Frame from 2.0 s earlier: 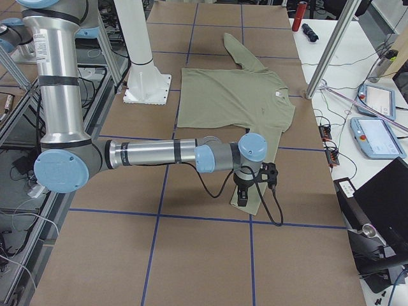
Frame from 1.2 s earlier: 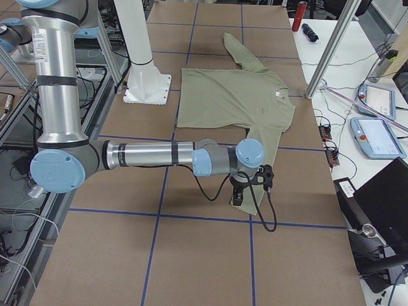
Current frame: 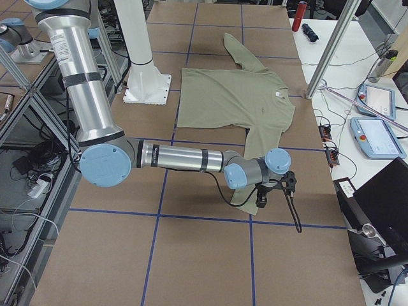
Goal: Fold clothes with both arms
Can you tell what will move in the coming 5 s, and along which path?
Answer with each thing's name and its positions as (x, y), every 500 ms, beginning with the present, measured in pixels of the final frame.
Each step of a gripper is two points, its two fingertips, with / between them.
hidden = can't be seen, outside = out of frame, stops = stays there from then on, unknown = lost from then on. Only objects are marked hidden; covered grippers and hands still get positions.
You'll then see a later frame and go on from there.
olive green long-sleeve shirt: (238, 110) (238, 110) (238, 110) (238, 110) (238, 110) (238, 109) (238, 108) (237, 104) (236, 101) stops
robot's right gripper: (258, 182)/(258, 202) (260, 191)/(258, 208) (257, 199)/(254, 215) (254, 202)/(251, 216) (253, 204)/(251, 216) (252, 209)/(252, 210) (257, 191)/(257, 192) (257, 136)/(257, 136) (253, 82)/(252, 83) (248, 59)/(248, 60) (247, 59)/(247, 60)

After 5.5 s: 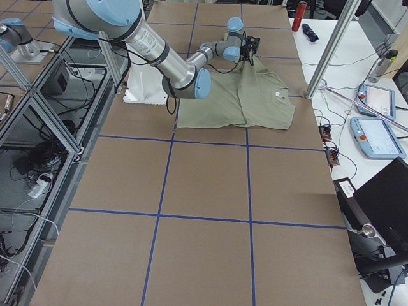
robot's left gripper: outside outside/(238, 1) (238, 12)/(237, 15) (232, 25)/(232, 28) (228, 32)/(229, 35) (228, 34)/(228, 37) (228, 36)/(228, 37) (228, 37)/(228, 37) (232, 36)/(232, 36) (243, 48)/(243, 48) (259, 75)/(259, 75)
robot's right gripper: (249, 59)/(248, 59) (250, 53)/(248, 59) (255, 48)/(250, 61) (256, 58)/(251, 72) (255, 62)/(250, 75) (255, 71)/(251, 85) (254, 74)/(251, 88) (254, 75)/(250, 89) (256, 82)/(252, 97) (257, 108)/(254, 124) (254, 132)/(253, 150)

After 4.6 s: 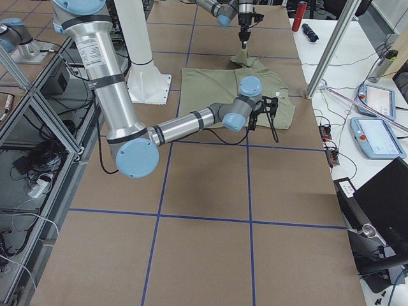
robot's left gripper: (246, 54)/(246, 54) (257, 84)/(258, 84) (252, 102)/(252, 102) (251, 107)/(253, 107) (241, 102)/(247, 102) (227, 81)/(231, 82) (219, 68)/(221, 70) stops
robot's right gripper: (257, 115)/(254, 132) (253, 136)/(252, 154) (250, 139)/(248, 157) (249, 138)/(247, 157) (245, 132)/(242, 149) (228, 114)/(223, 129) (202, 108)/(194, 120) (189, 113)/(180, 124) (186, 118)/(177, 128) (182, 121)/(174, 131) (181, 123)/(174, 131)

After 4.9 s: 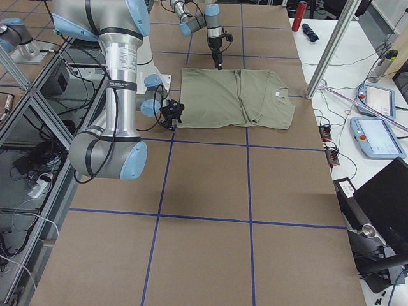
robot's right gripper: (181, 122)/(173, 131) (180, 125)/(174, 131) (176, 128)/(173, 131) (174, 128)/(174, 128) (174, 128)/(174, 128) (176, 126)/(173, 130) (177, 126)/(173, 131) (177, 127)/(173, 132) (176, 128)/(174, 130) (177, 126)/(177, 126) (180, 125)/(180, 125)

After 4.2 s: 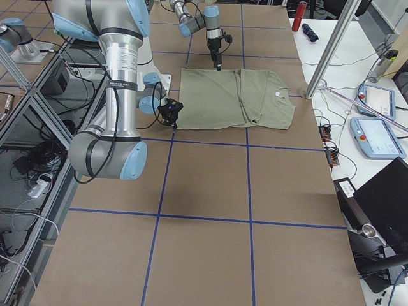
robot's left gripper: (216, 69)/(219, 72) (216, 69)/(219, 71) (216, 69)/(219, 71) (207, 68)/(210, 71) (193, 66)/(196, 70) (184, 69)/(186, 73) (182, 69)/(184, 74) (183, 71)/(183, 72) (181, 61)/(181, 61) (181, 56)/(182, 56) (209, 55)/(209, 55)
robot's right gripper: (176, 128)/(176, 128) (178, 126)/(178, 126) (180, 124)/(180, 124) (172, 120)/(172, 120) (168, 117)/(168, 117) (169, 117)/(169, 117) (170, 117)/(170, 117) (170, 117)/(170, 117) (168, 115)/(168, 115) (170, 107)/(170, 107) (190, 100)/(190, 100)

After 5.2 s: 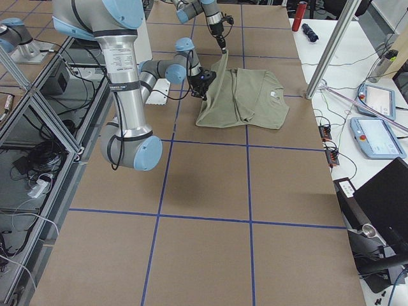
olive green long-sleeve shirt: (243, 98) (248, 97) (252, 97) stops
robot's left gripper: (224, 54)/(224, 54) (249, 54)/(249, 54) (261, 58)/(261, 58) (265, 62)/(266, 62) (266, 64)/(267, 64) (265, 66)/(265, 66) stops
robot's right gripper: (205, 100)/(205, 100) (240, 109)/(240, 109) (265, 116)/(265, 116) (273, 117)/(273, 117) (278, 122)/(278, 122) (278, 122)/(278, 122) (278, 122)/(278, 122) (272, 118)/(270, 122) (246, 117)/(241, 123) (233, 119)/(227, 125) (228, 120)/(222, 126)

